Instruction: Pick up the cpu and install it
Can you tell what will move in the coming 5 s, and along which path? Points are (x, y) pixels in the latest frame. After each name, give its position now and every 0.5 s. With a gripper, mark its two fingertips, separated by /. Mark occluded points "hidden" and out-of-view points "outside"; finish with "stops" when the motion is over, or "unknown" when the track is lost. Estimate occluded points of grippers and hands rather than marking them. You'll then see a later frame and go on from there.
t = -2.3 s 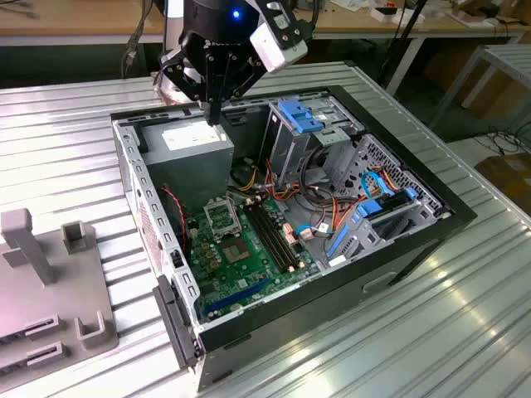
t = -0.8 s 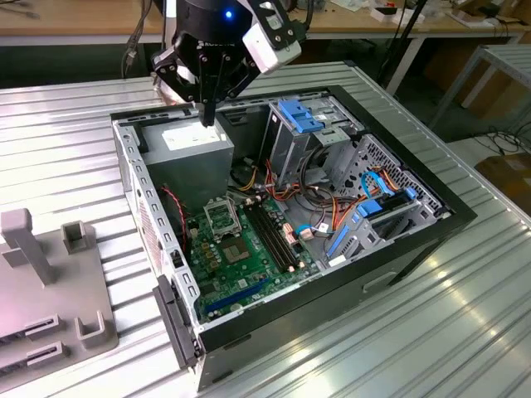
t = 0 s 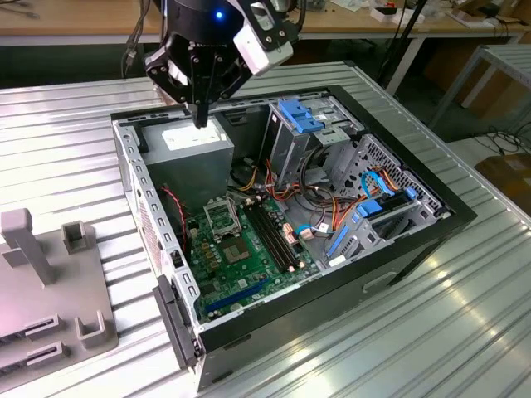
gripper: (200, 123)/(198, 124) (194, 125)/(193, 125) (193, 125)/(191, 125) (191, 125)/(189, 125) (189, 126)/(188, 126) (187, 126)/(186, 126) (185, 127)/(184, 127) (183, 127)/(181, 128) (181, 128)/(180, 128) stops

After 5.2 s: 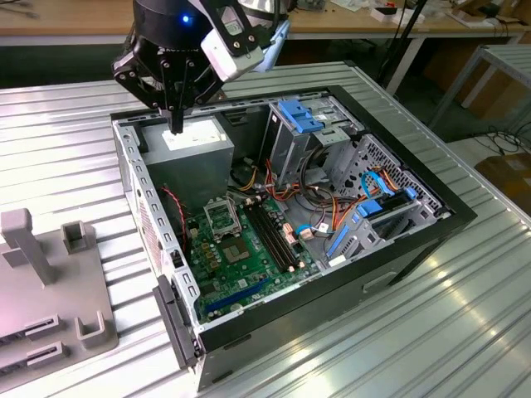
gripper: (177, 129)/(175, 129) (174, 130)/(172, 130) (171, 131)/(169, 131) (169, 131)/(167, 131) (166, 132)/(164, 132) (163, 132)/(162, 133) (161, 133)/(159, 133) (158, 134)/(156, 134) (156, 134)/(154, 134) (152, 135)/(151, 135) (150, 135)/(148, 136)

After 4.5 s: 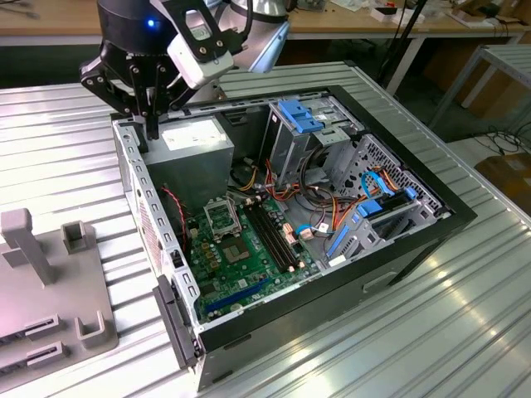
gripper: (152, 135)/(151, 135) (150, 135)/(148, 136) (146, 136)/(144, 136) (144, 137)/(143, 137) (144, 137)/(142, 137) (143, 137)/(141, 137) (142, 137)/(140, 137) (140, 137)/(138, 138) (138, 138)/(136, 138) stops

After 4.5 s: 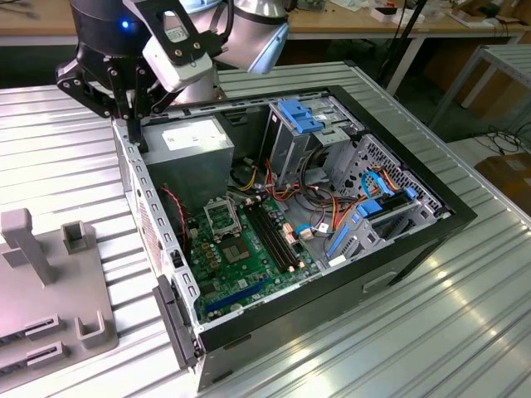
gripper: (136, 138)/(134, 138) (134, 139)/(132, 139) (132, 139)/(130, 139) (130, 139)/(128, 139) (128, 139)/(126, 140) (127, 140)/(125, 140) (127, 140)/(125, 140) (127, 140)/(125, 140) (124, 140)/(122, 140) (118, 141)/(116, 141) (110, 142)/(107, 143)

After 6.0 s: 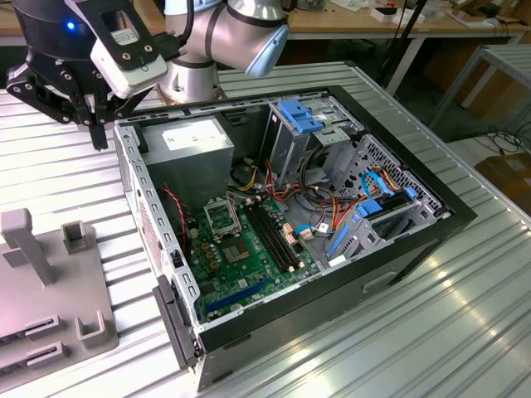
gripper: (102, 144)/(100, 144) (98, 144)/(96, 145) (94, 145)/(92, 146) (90, 146)/(88, 146) (86, 147)/(84, 147) (84, 147)/(82, 147) (83, 147)/(81, 148) (81, 148)/(79, 148) (79, 148)/(76, 148) (75, 149)/(73, 149) (71, 150)/(69, 150)

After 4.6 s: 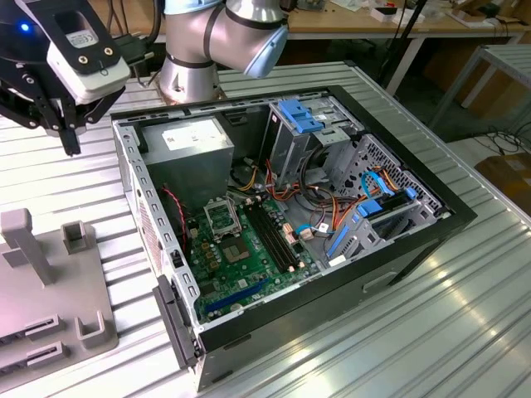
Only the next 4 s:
gripper: (75, 149)/(72, 149) (70, 150)/(68, 150) (64, 151)/(62, 151) (61, 152)/(58, 152) (59, 152)/(57, 152) (57, 152)/(55, 152) (56, 152)/(53, 153) (53, 153)/(51, 153) (51, 153)/(49, 154)

